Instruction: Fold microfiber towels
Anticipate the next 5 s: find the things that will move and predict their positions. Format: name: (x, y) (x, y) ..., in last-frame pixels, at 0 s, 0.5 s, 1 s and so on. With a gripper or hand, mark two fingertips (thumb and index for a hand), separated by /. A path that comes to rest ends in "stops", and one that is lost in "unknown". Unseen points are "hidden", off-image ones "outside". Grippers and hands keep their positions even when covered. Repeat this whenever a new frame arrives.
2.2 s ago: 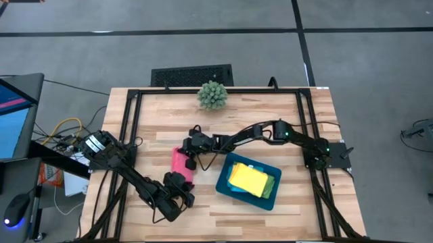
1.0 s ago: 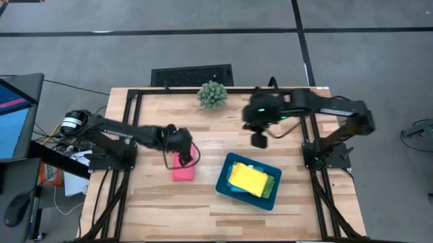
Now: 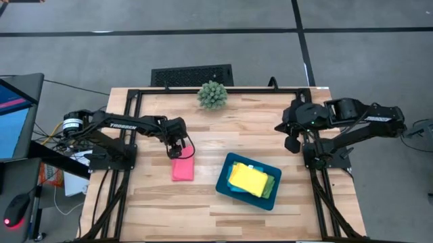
pink microfiber towel: (183, 164) (184, 163) (186, 163) (200, 151) (221, 141) (240, 159) (252, 169) (256, 167) (256, 169) (255, 172) (254, 175)
robot's left gripper: (179, 140)/(182, 149) (179, 147)/(181, 155) (182, 150)/(182, 150) (194, 141)/(194, 141) (213, 135)/(213, 135) (248, 151)/(248, 151) (248, 165)/(248, 165) (253, 164)/(253, 164) (257, 166)/(257, 166) (260, 172)/(260, 172) (242, 171)/(243, 172)
robot's right gripper: (275, 129)/(276, 128) (274, 131)/(274, 130) (275, 139)/(276, 137) (277, 146)/(277, 145) (279, 146)/(279, 145) (284, 144)/(284, 143) stops

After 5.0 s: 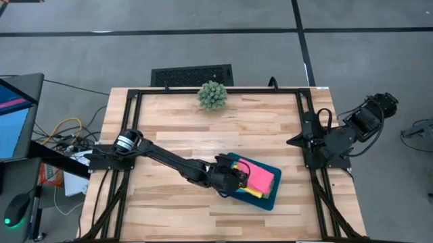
robot's left gripper: (242, 171)/(243, 172) (232, 173)/(240, 178) (219, 167)/(227, 176) (203, 140)/(209, 151) (187, 133)/(189, 142) (162, 123)/(165, 130) (168, 128)/(170, 136) stops
robot's right gripper: (287, 143)/(287, 141) (287, 143)/(287, 142) (287, 141)/(287, 140) (294, 125)/(294, 124) (295, 129)/(294, 127) (286, 141)/(285, 139) (274, 152)/(274, 151) stops

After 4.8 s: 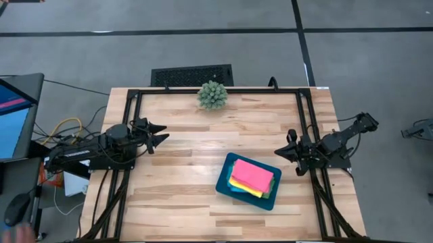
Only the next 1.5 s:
human hand: (6, 233)/(19, 225) (3, 221)/(13, 212) (1, 213)/(9, 204) (1, 214)/(8, 205)

